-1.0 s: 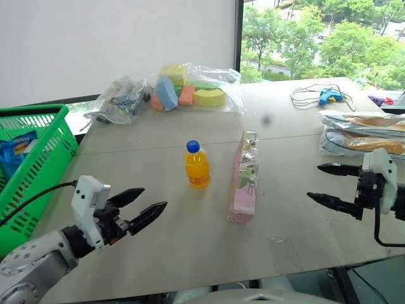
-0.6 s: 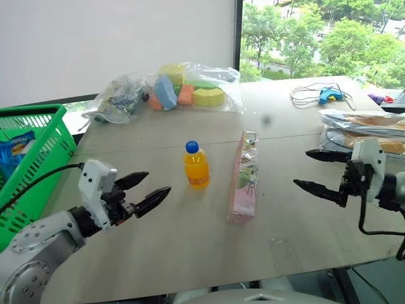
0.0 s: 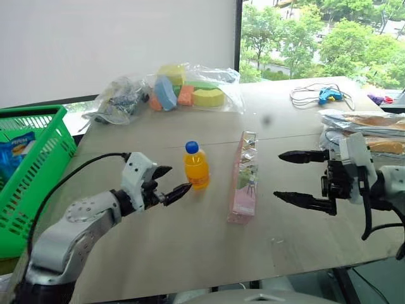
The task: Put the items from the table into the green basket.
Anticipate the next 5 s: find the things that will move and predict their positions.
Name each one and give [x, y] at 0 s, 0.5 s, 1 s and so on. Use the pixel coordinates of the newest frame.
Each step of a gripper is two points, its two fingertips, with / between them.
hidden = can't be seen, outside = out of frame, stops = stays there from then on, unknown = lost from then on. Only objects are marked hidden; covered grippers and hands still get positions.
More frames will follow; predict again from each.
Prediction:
orange soda bottle: [197, 167] [211, 152] [221, 149] [210, 146] [202, 134] hidden hidden hidden hidden hidden hidden
long pink wrapped box: [244, 177] [242, 177] [240, 177] [240, 177] [237, 175] [248, 177] [248, 177] [244, 176] [229, 176] [238, 178] [247, 178]
left gripper: [172, 167]/[192, 184] [194, 159]/[210, 174] [211, 154]/[228, 156] [208, 152]/[221, 156] [199, 141]/[214, 141] outside outside [204, 146]/[218, 148] [232, 151]/[246, 156] [220, 157]/[230, 161] [203, 159]/[210, 162]
right gripper: [278, 156]/[273, 193] [269, 160]/[265, 199] [268, 163]/[263, 200] [266, 161]/[259, 198] [261, 160]/[255, 198] [194, 114]/[185, 151] [163, 88]/[152, 125] [248, 108]/[237, 138] [304, 159]/[294, 192] [294, 145]/[283, 176] [280, 123]/[268, 152]

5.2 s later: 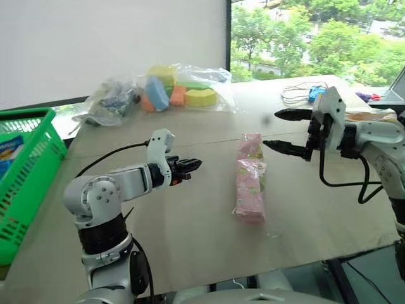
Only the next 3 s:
long pink wrapped box: [251, 179] [253, 178] [249, 178] [206, 163] [136, 138] [41, 139] [2, 149]
left gripper: [196, 160]/[202, 162] [218, 162]/[224, 164] [244, 165]/[248, 168] [206, 154]/[210, 163] [136, 135]/[139, 152] outside outside
right gripper: [274, 114]/[262, 142] [279, 121]/[269, 149] [286, 132]/[279, 161] [253, 121]/[246, 151] [196, 96]/[188, 128] [157, 75]/[143, 109] [150, 65]/[133, 101]

